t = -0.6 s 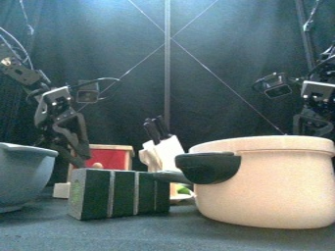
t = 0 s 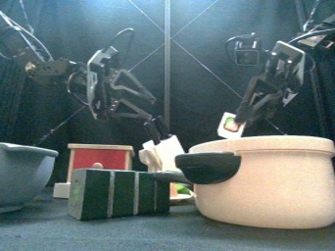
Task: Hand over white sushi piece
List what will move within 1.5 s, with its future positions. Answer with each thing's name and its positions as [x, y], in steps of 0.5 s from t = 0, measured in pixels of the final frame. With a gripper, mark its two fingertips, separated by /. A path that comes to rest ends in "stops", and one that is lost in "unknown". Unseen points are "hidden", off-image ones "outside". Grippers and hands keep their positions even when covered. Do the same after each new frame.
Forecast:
white sushi piece: [232, 127] [214, 125] [213, 126] [211, 127]
robot's left gripper: [148, 113]/[152, 94] [183, 124]/[188, 107] [190, 121]/[194, 103] [200, 127]/[206, 111]
robot's right gripper: [235, 113]/[235, 123] [218, 111]/[217, 121] [217, 112]/[217, 122] [215, 112]/[215, 122]

